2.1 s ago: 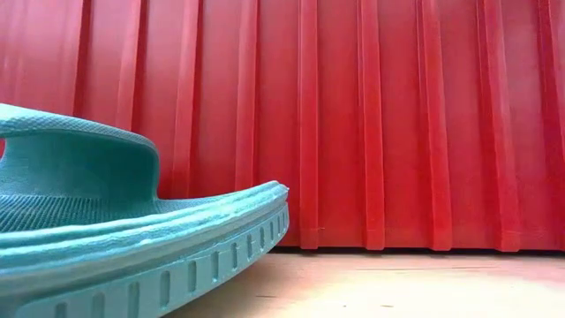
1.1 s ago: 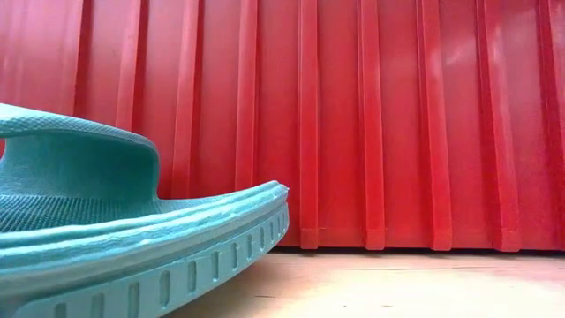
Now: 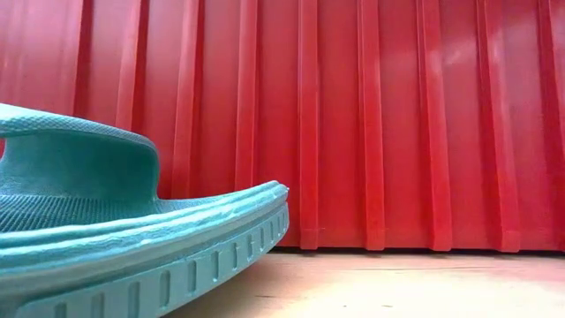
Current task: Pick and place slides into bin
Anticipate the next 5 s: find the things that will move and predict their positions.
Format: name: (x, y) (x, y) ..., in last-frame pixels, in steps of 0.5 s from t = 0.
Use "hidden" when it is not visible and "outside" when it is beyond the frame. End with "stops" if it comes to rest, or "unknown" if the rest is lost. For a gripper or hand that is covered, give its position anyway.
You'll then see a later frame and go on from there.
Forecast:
red ribbed plastic bin: (298, 124) (298, 124) (298, 124) (286, 126) stops

